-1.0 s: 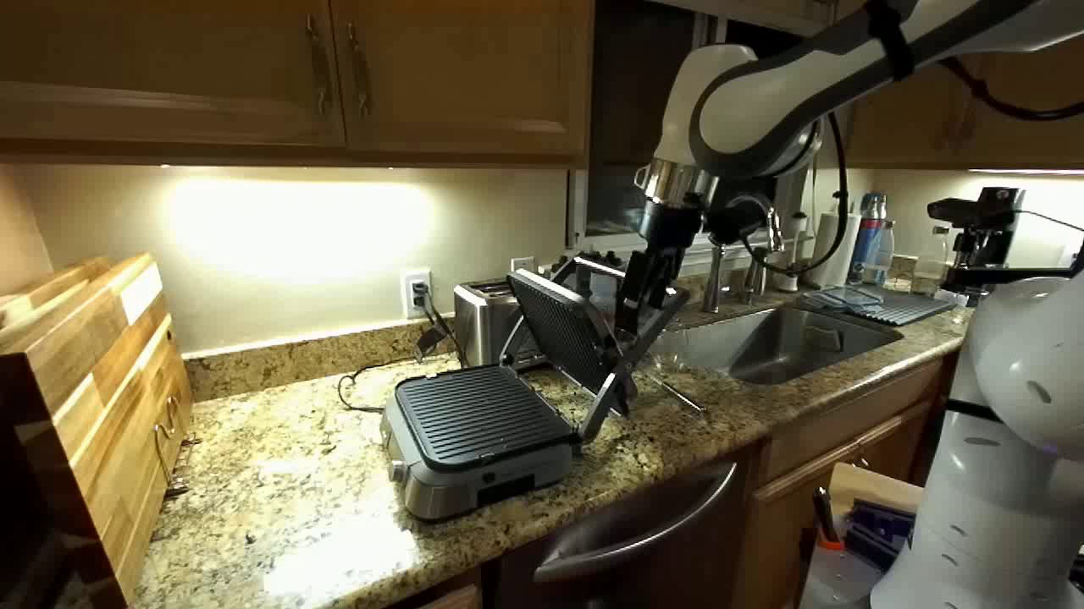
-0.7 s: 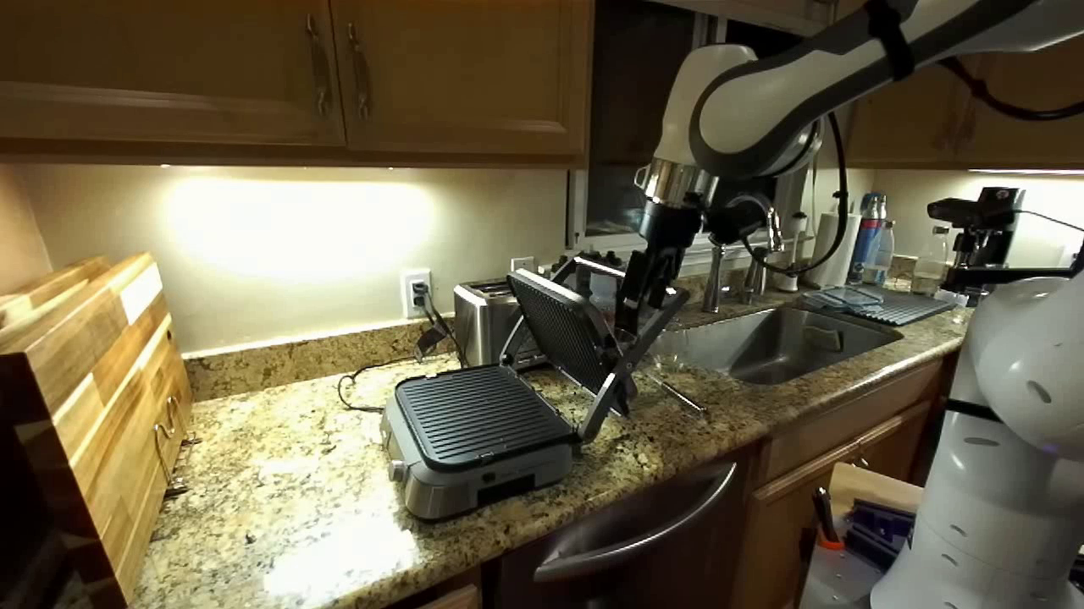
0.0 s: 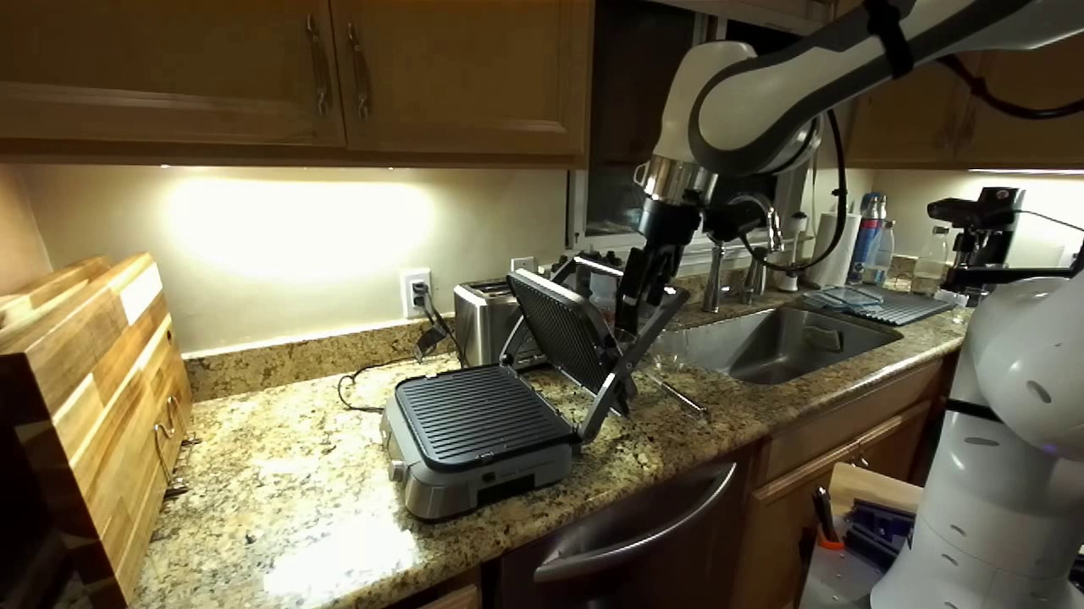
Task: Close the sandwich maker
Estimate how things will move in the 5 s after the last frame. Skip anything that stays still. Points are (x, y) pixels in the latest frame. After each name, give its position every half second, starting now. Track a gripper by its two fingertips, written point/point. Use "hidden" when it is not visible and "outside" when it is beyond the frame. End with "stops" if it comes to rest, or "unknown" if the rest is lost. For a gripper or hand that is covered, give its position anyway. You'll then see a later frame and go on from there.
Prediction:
silver sandwich maker lid: (581, 337) (581, 337) (581, 337) (581, 337) (581, 337) (581, 337) (581, 337) (581, 337) (581, 337) (576, 333) (561, 328)
gripper: (651, 302)/(628, 316) (653, 274)/(627, 285) (675, 251)/(644, 258) (666, 254)/(633, 259) (653, 260)/(620, 266) (653, 261)/(620, 266) (643, 271)/(611, 274) (629, 283)/(610, 284) (624, 284)/(615, 284) (616, 278)/(608, 279) (589, 264)/(580, 265)

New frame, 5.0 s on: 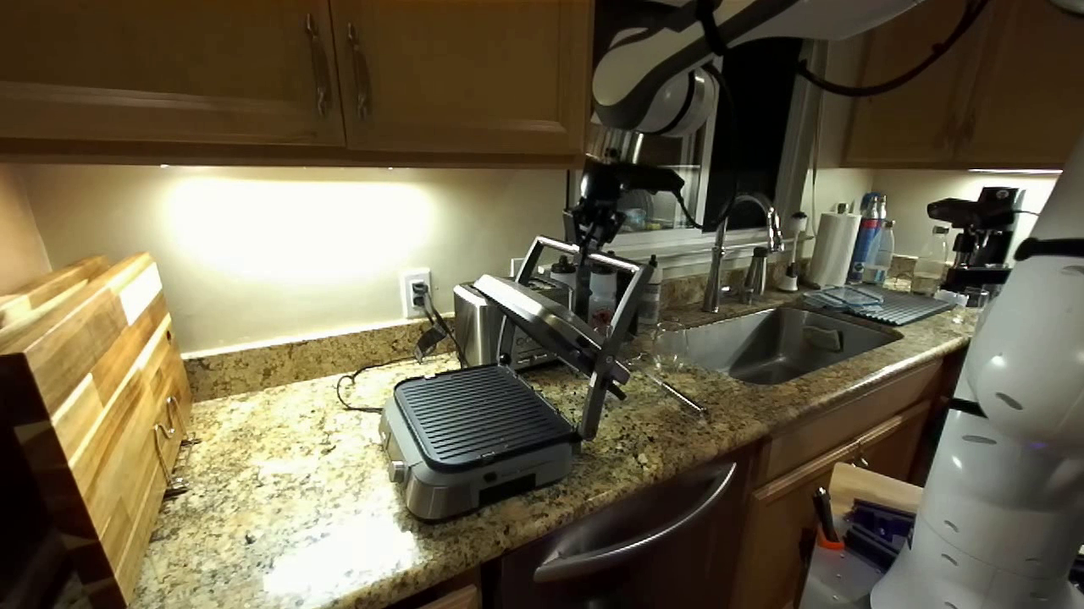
silver sandwich maker lid: (561, 328) (537, 327) (517, 338) (501, 361) (493, 379) (491, 385) (495, 372) (494, 375) (491, 385) stops
gripper: (589, 264)/(580, 265) (545, 260)/(535, 260) (502, 272)/(490, 273) (462, 304)/(450, 305) (437, 359)/(426, 363) (428, 370)/(426, 371) (452, 330)/(437, 339) (462, 313)/(434, 329) (455, 313)/(424, 329) (471, 293)/(443, 308) (531, 265)/(504, 277)

